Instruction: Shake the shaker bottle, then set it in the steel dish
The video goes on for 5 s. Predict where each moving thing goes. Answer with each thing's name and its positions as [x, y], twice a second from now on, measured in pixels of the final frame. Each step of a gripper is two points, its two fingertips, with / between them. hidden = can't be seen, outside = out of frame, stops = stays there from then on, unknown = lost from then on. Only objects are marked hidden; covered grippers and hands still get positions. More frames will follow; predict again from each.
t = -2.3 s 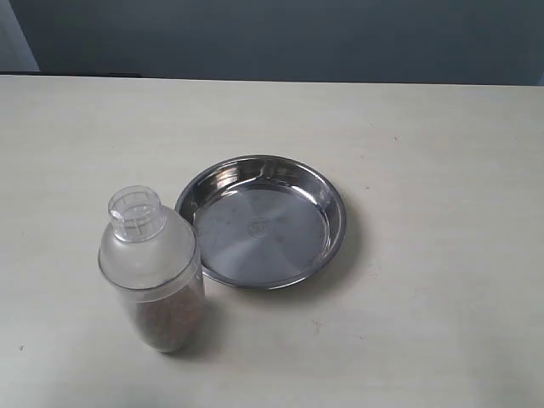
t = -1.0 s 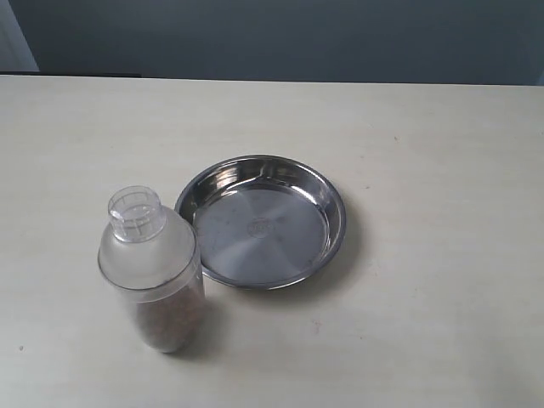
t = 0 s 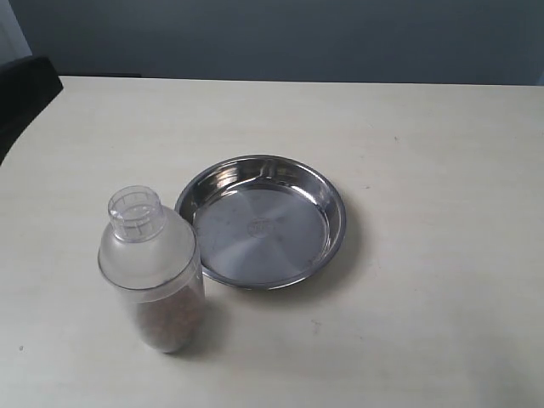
robot's left gripper: [4, 34]/[69, 70] outside/[80, 10] outside outside outside outside outside outside outside outside/[42, 128] [52, 85]/[121, 130]

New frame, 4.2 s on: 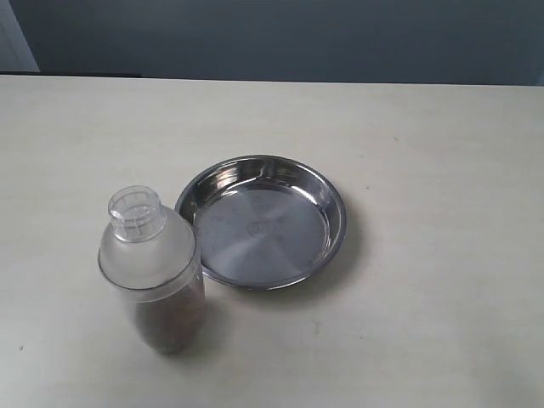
clear plastic shaker bottle: [153, 270] [153, 270] [153, 270] [153, 270] [152, 269] [150, 268] [148, 263] [147, 256] [146, 248] [150, 244] [152, 240]
robot's left gripper: outside [25, 123]/[99, 157] [98, 116]/[156, 166] [147, 159]/[196, 227] [151, 188]/[199, 256] [140, 206]/[190, 271] [145, 224]/[193, 284] [146, 219]/[194, 277] [150, 204]/[199, 259] [159, 213]/[206, 263] [157, 211]/[205, 256]

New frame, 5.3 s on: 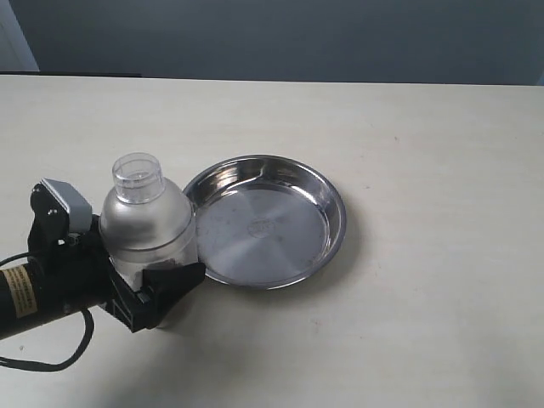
clear plastic shaker bottle: [151, 238] [148, 234] [147, 232] [146, 230] [145, 228] [147, 230] [155, 241] [146, 186] [133, 114] [167, 69] [209, 38]
robot's left gripper: [158, 219]/[205, 260] [155, 224]/[203, 261] [156, 226]/[199, 256] [156, 226]/[199, 255] [156, 226]/[199, 254] [160, 229]/[202, 259] [170, 237]/[209, 275] [156, 224]/[199, 255] [141, 146]/[189, 177] [197, 55]/[245, 88] [242, 55]/[297, 85]

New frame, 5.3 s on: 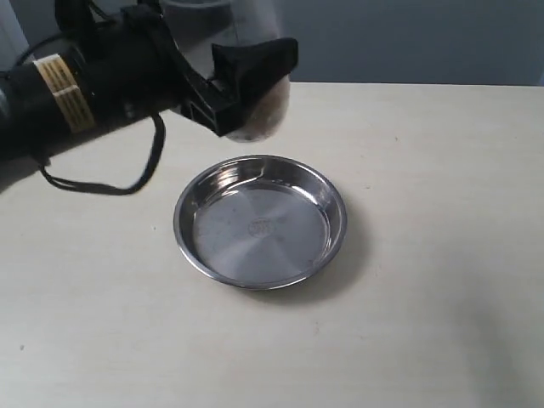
clear plastic shaker bottle: [228, 21] [245, 57] [241, 85] [245, 84] [246, 55] [246, 60] [248, 74] [254, 105] [259, 136] [267, 39] [254, 104]
robot's left gripper: [249, 25]/[308, 56] [252, 96]/[308, 129] [242, 64]/[303, 99] [249, 102]/[305, 129] [260, 104]/[315, 133] [260, 83]/[317, 111] [254, 122]/[308, 151] [279, 49]/[342, 78] [266, 127]/[322, 154] [273, 62]/[335, 84] [256, 95]/[318, 113]

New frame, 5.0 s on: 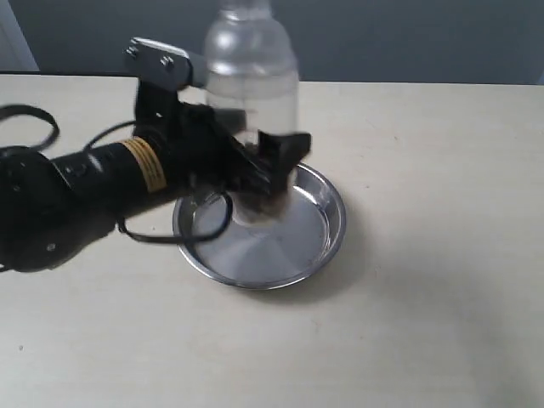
clear plastic shaker bottle: [253, 109] [280, 113] [283, 112] [276, 55] [274, 51] [275, 100] [274, 150] [277, 134] [269, 142] [259, 150] [256, 159]
robot's left gripper: [262, 114]/[322, 133] [245, 123]/[311, 139] [252, 71]/[324, 86] [263, 151]/[325, 177] [273, 34]/[351, 57] [273, 84]/[344, 106] [269, 147]/[330, 174] [279, 137]/[341, 161] [258, 136]/[314, 156] [258, 154]/[311, 179] [249, 154]/[302, 178]

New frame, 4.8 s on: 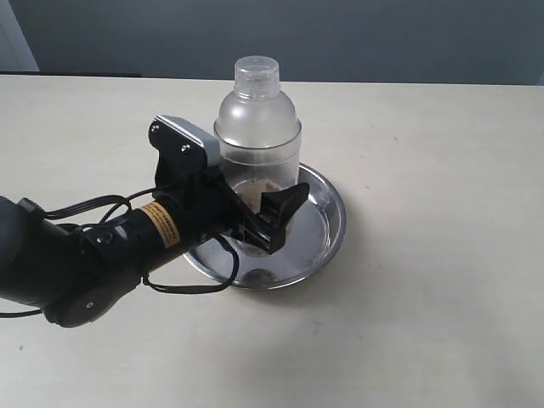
clear plastic shaker bottle: [258, 157] [253, 161] [256, 162] [261, 164] [266, 165] [273, 169] [280, 172] stops
robot's left gripper: [255, 154]/[309, 181] [246, 164]/[299, 184] [253, 155]/[306, 177] [259, 161]/[310, 185] [259, 160]/[309, 183] [268, 163]/[317, 190] [276, 166]/[324, 196] [275, 163]/[331, 205] [266, 153]/[323, 192] [267, 132]/[327, 170] [262, 74]/[331, 114]

